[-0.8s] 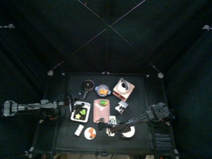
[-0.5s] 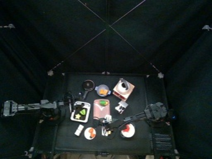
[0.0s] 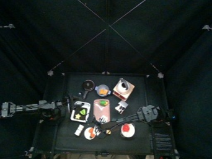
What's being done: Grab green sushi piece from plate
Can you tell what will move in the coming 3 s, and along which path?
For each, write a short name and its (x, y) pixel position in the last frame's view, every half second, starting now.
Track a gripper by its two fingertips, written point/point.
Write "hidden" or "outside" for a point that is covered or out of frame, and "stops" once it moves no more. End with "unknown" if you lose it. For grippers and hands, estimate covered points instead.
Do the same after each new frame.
robot's right gripper: (96, 128)/(100, 121) (98, 122)/(103, 117) (98, 120)/(104, 116) stops

